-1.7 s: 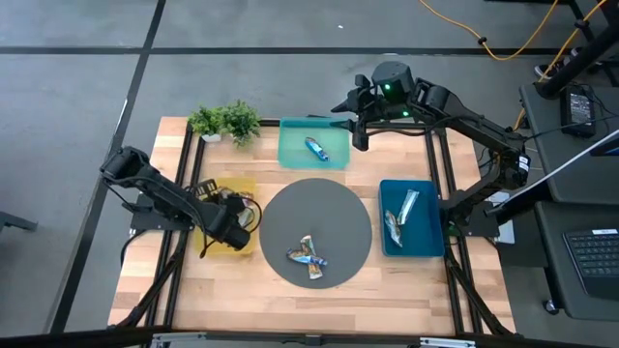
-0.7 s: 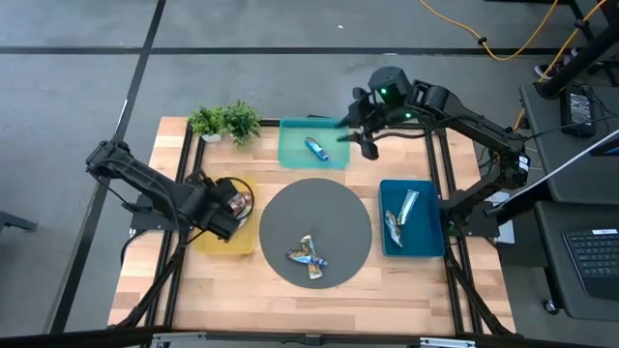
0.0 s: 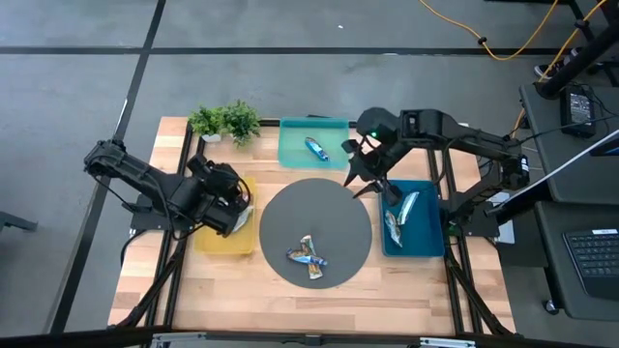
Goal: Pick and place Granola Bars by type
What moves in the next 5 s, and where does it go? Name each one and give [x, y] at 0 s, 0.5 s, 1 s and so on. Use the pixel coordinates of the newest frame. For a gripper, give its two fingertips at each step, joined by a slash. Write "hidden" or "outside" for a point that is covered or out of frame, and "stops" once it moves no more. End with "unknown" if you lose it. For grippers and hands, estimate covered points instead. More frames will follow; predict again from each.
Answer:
blue-wrapped granola bar: [307, 258] [307, 258] [307, 258] [307, 258] [307, 258] [307, 258] [307, 253] [312, 229] [316, 204] [320, 170] [332, 137]
robot's left gripper: [227, 165]/[238, 177] [227, 162]/[237, 175] [229, 158]/[238, 172] [229, 157]/[238, 170] [228, 161]/[238, 174] [230, 162]/[240, 175] [230, 162]/[240, 174] [230, 162]/[240, 174] [231, 162]/[241, 175] [230, 146]/[241, 158] [235, 132]/[247, 142]
robot's right gripper: [354, 197]/[345, 186] [342, 223]/[333, 213] [321, 236]/[315, 222] [322, 244]/[320, 223] [318, 261]/[319, 243] [316, 267]/[317, 251] [317, 264]/[317, 256] [322, 253]/[322, 252] [328, 215]/[328, 215] [336, 180]/[336, 179] [349, 144]/[349, 143]

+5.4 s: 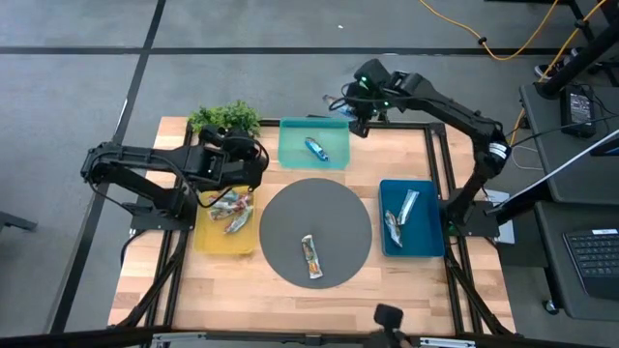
blue-wrapped granola bar: [339, 106] [332, 129] [328, 132] [326, 135] [326, 138] stops
robot's left gripper: [239, 125]/[252, 135] [237, 122]/[252, 131] [239, 124]/[253, 133] [239, 124]/[253, 133] [239, 124]/[253, 133] [239, 124]/[253, 133] [239, 124]/[252, 133] [235, 123]/[249, 133] [243, 133]/[254, 146] [253, 147]/[262, 161] [257, 163]/[265, 179]
robot's right gripper: [352, 114]/[352, 113] [340, 131]/[340, 130] [331, 132]/[332, 131] [335, 135]/[335, 135] [333, 142]/[334, 137] [334, 136]/[336, 127] [332, 163]/[330, 154] [339, 216]/[334, 210] [311, 237]/[308, 229] [304, 249]/[301, 241] [294, 249]/[295, 239]

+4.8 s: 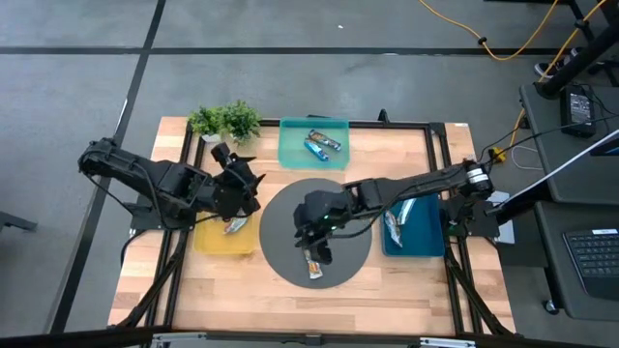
orange and white granola bar: [310, 256] [310, 256] [312, 257] [313, 259] [314, 262] [315, 245] [326, 225] [349, 200] [359, 183] [391, 178] [402, 192]
robot's right gripper: [297, 246]/[297, 238] [291, 245]/[300, 229] [305, 243]/[316, 229] [307, 245]/[317, 233] [311, 244]/[314, 241] [309, 233]/[309, 233] [316, 209]/[317, 209] [338, 191]/[338, 191] [359, 170]/[359, 170] [391, 164]/[391, 164] [424, 173]/[424, 173]

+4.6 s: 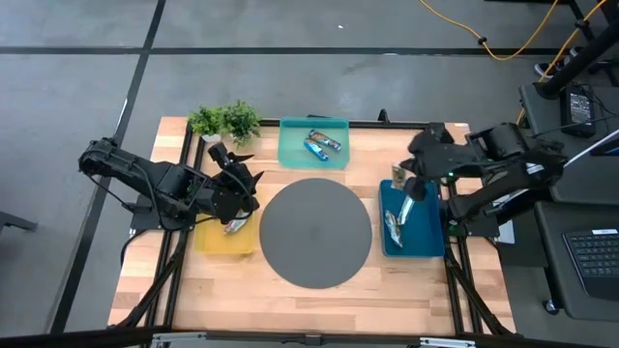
orange and white granola bar: [399, 177] [402, 196] [406, 215] [411, 223] [410, 226] [407, 220] [410, 227] stops
robot's left gripper: [254, 156]/[263, 171] [252, 150]/[261, 164] [250, 144]/[262, 157] [250, 144]/[262, 156] [248, 138]/[261, 150] [248, 135]/[260, 146] [248, 135]/[260, 145] [238, 141]/[238, 142] [243, 170]/[243, 170] [242, 170]/[242, 170] [245, 178]/[245, 178]
robot's right gripper: [400, 165]/[400, 165] [426, 177]/[426, 177] [409, 200]/[409, 200] [415, 206]/[415, 206] [412, 210]/[412, 210] [412, 202]/[413, 201] [401, 189]/[404, 182] [421, 143]/[422, 142] [436, 123]/[437, 122] [419, 136]/[420, 135] [415, 145]/[416, 144]

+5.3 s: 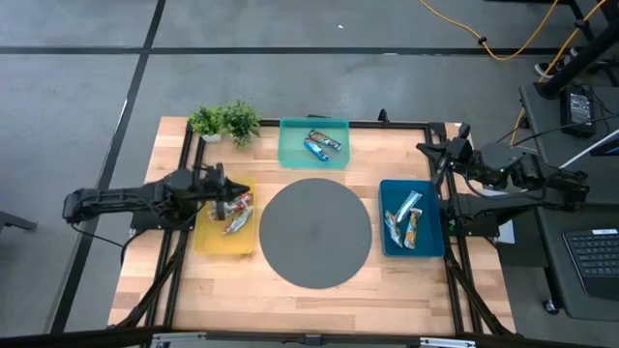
robot's left gripper: [250, 189]/[250, 189] [244, 186]/[244, 186] [244, 187]/[244, 187] [241, 174]/[241, 174] [245, 191]/[245, 191] stops
robot's right gripper: [416, 146]/[416, 145] [416, 148]/[416, 147] [416, 147]/[416, 146] [416, 147]/[416, 147] [416, 147]/[416, 147] [408, 154]/[408, 153] [387, 180]/[387, 180] [391, 190]/[391, 190] [384, 200]/[384, 199] stops

